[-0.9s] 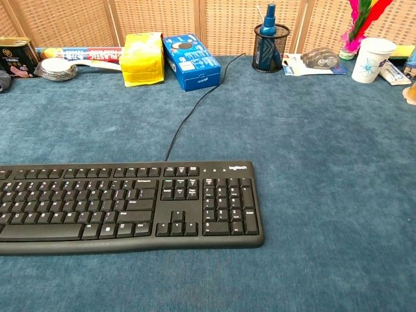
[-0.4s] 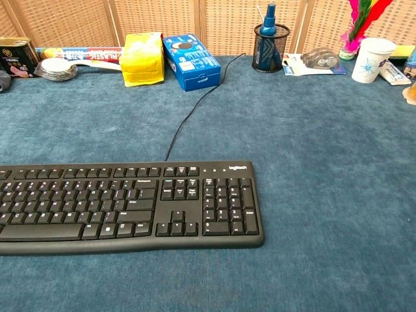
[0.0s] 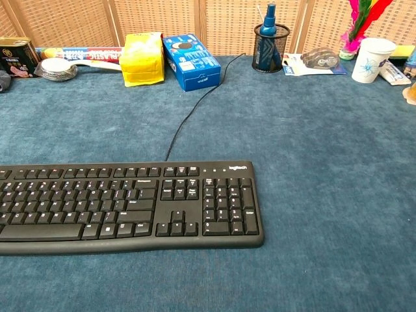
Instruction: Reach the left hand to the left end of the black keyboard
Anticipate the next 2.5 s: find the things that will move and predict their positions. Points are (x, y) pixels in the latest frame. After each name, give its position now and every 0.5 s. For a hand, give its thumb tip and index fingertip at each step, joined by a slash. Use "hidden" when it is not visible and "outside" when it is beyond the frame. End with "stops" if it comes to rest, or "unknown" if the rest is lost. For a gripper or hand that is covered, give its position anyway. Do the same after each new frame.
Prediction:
left robot hand: outside outside (0, 209)/(10, 177) (0, 217)/(10, 188) (0, 217)/(8, 187) (0, 209)/(4, 175)

